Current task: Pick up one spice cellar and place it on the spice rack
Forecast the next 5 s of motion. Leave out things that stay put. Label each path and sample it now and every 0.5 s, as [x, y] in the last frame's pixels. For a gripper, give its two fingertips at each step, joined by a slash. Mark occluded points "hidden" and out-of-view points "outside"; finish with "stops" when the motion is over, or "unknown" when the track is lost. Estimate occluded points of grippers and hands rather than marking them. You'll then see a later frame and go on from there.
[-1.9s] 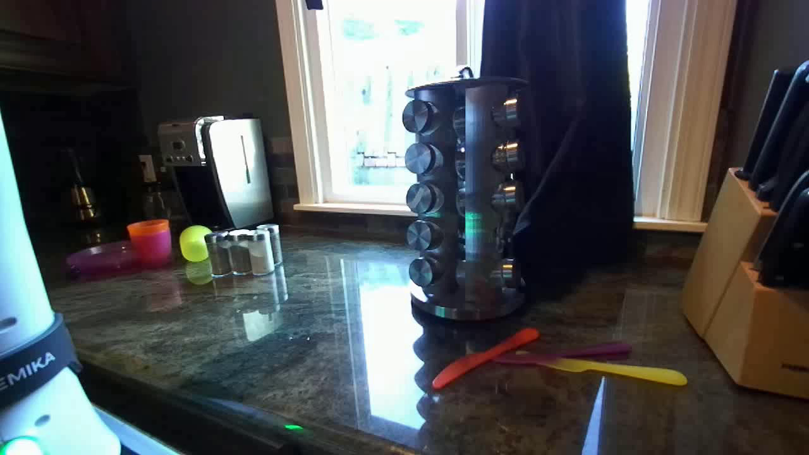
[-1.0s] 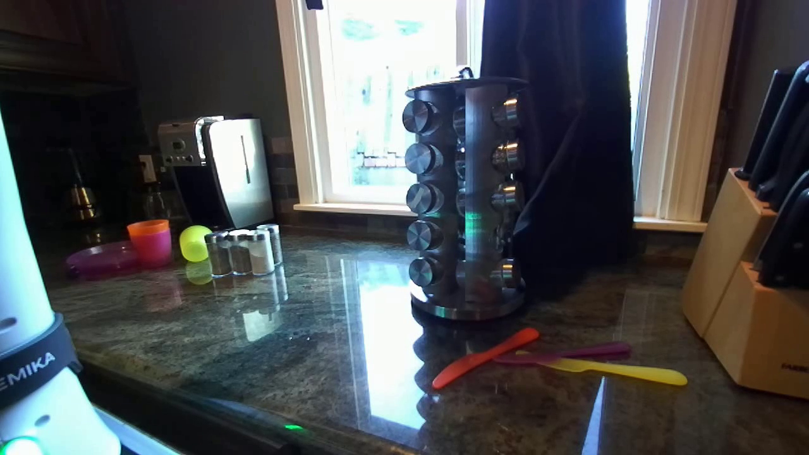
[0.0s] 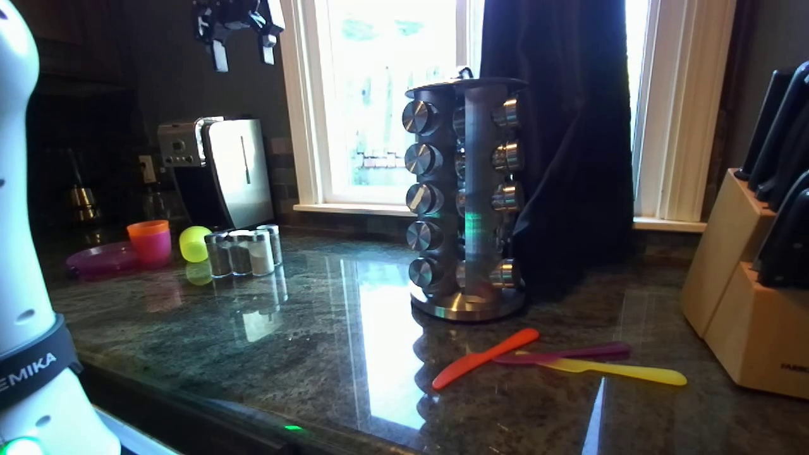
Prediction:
gripper: [269, 64]/[227, 71] [257, 102]/[212, 104] [262, 142]/[220, 141] [261, 145]/[218, 143] [239, 172]/[203, 170] [258, 185]/[225, 193] [268, 183]/[235, 194] [274, 183]/[242, 192] [279, 202]/[248, 207] [285, 217]/[256, 220] [282, 231]/[264, 232]

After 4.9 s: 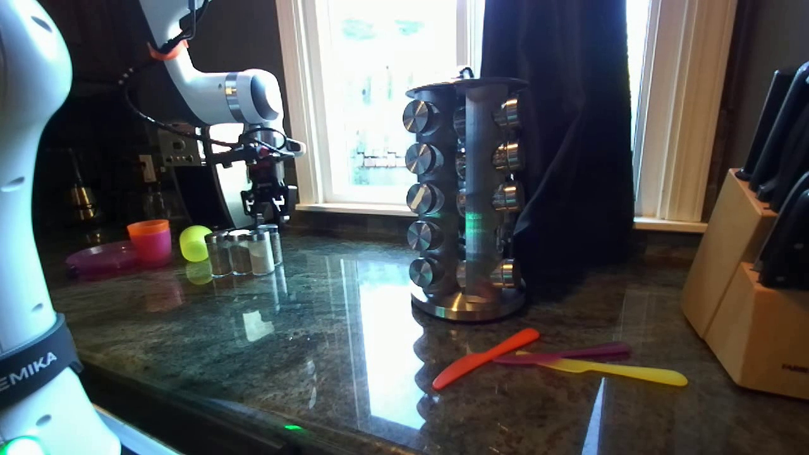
glass spice jar with silver lid: [269, 245] [269, 245] [269, 245] [267, 198] [264, 150] [289, 138] [301, 131] [333, 131] [357, 125] [385, 101] [386, 109]
gripper: [283, 229]/[262, 231] [282, 232]/[264, 233] [280, 237]/[257, 238] [280, 208]/[265, 212] [261, 136]/[252, 149] [288, 111]/[283, 134] [292, 111]/[288, 134] [324, 111]/[328, 133] [343, 121]/[353, 137] [379, 89]/[391, 103] [371, 106]/[384, 117]

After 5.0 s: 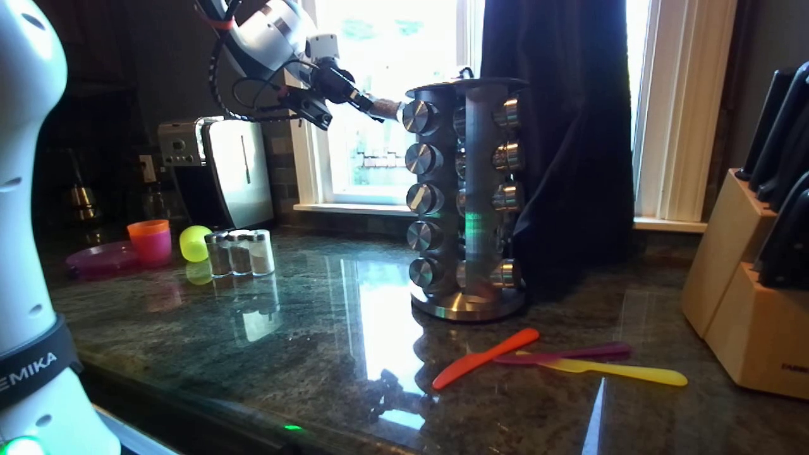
glass spice jar with silver lid: [386, 109] [387, 108] [388, 110] [391, 113] [400, 119] [406, 123] [406, 116] [406, 114] [405, 116] [403, 120] [397, 118]
gripper: [371, 106]/[384, 117] [372, 105]/[385, 116] [372, 105]/[385, 116] [375, 110]/[388, 121] [386, 120]/[399, 130] [398, 124]/[411, 133] [400, 117]/[415, 125] [400, 114]/[415, 123] [399, 119]/[414, 128] [390, 116]/[405, 128] [384, 108]/[400, 123]

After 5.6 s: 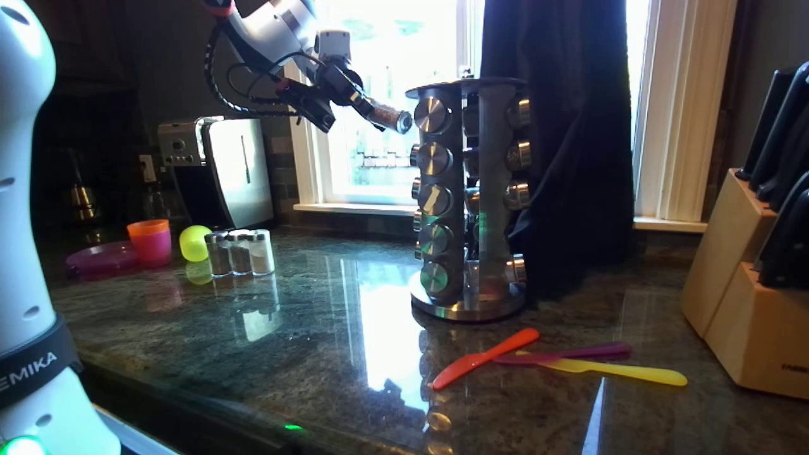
glass spice jar with silver lid: [388, 116] [395, 119] [401, 119] [402, 118] [406, 119] [409, 118] stops
gripper: [371, 111]/[385, 126] [379, 116]/[392, 128] [388, 118]/[400, 130] [388, 116]/[401, 127] [393, 117]/[405, 128] [399, 118]/[410, 128] [400, 118]/[412, 126] [402, 118]/[414, 126] [403, 120]/[415, 127] [413, 128]/[423, 133] [419, 128]/[429, 132]

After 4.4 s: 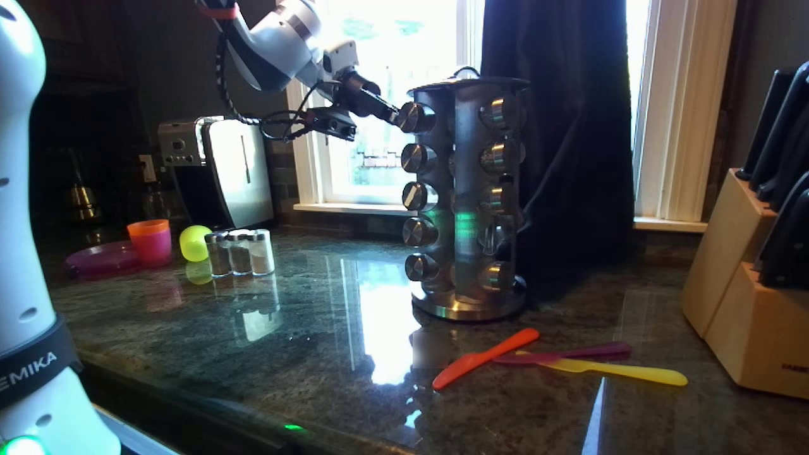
gripper: [411, 128]/[421, 133] [419, 128]/[429, 133] [419, 128]/[428, 132] [410, 126]/[422, 131] [403, 127]/[416, 132] [405, 126]/[418, 132] [416, 127]/[428, 133] [420, 125]/[433, 134] [409, 113]/[427, 131] [387, 113]/[401, 130] [378, 86]/[381, 106]

